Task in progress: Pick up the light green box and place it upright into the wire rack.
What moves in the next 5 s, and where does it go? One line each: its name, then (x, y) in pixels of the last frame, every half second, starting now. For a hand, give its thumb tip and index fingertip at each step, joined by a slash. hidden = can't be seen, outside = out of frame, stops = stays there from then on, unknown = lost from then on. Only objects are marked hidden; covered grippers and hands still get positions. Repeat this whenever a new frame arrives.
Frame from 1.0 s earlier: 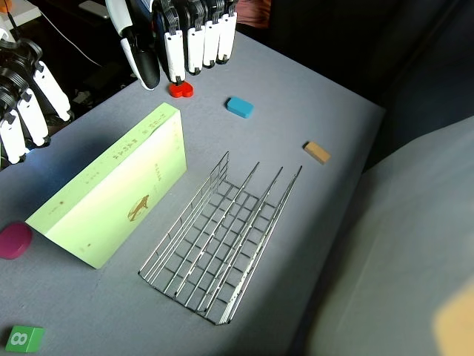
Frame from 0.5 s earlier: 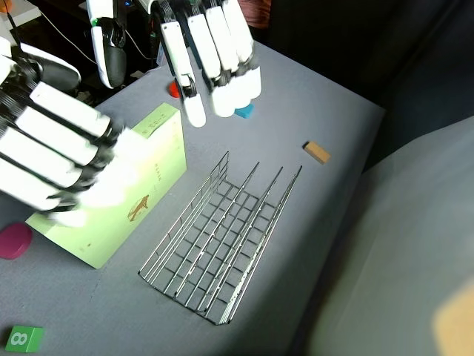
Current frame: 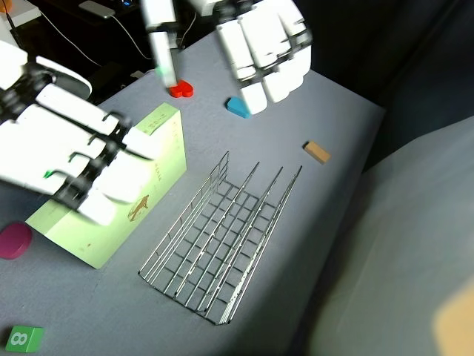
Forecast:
light green box: (116, 187) (116, 187) (116, 187) (116, 187) (115, 188) (111, 186) (114, 172) (130, 154) (168, 167) (179, 176) (189, 200)
left robot hand: (87, 93)/(158, 151) (148, 84)/(183, 115) (146, 108)/(192, 131) (130, 134)/(200, 150) (119, 150)/(179, 161) (116, 146)/(156, 148) (115, 119)/(159, 125) (126, 80)/(173, 88) (172, 110)/(220, 116) (185, 128)/(224, 136) (191, 162)/(227, 170)
right robot hand: (171, 85)/(258, 111) (212, 79)/(289, 96) (230, 74)/(302, 89) (233, 73)/(302, 88) (232, 72)/(301, 87) (231, 72)/(300, 86) stops

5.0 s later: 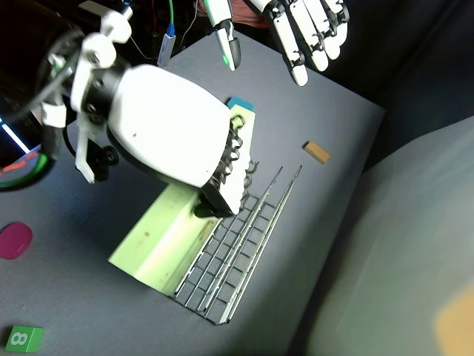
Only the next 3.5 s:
light green box: (189, 200) (197, 205) (194, 211) (196, 210) stops
left robot hand: (191, 162)/(227, 170) (198, 170)/(233, 177) (194, 177)/(230, 183) (189, 173)/(240, 182) (171, 167)/(247, 182) (112, 167)/(193, 186) (61, 165)/(119, 171) (52, 162)/(81, 157)
right robot hand: (234, 69)/(302, 85) (228, 76)/(297, 95) (224, 82)/(292, 101) (212, 91)/(284, 112) (206, 96)/(277, 119) (193, 103)/(266, 128) (192, 99)/(248, 114) (203, 91)/(234, 91)

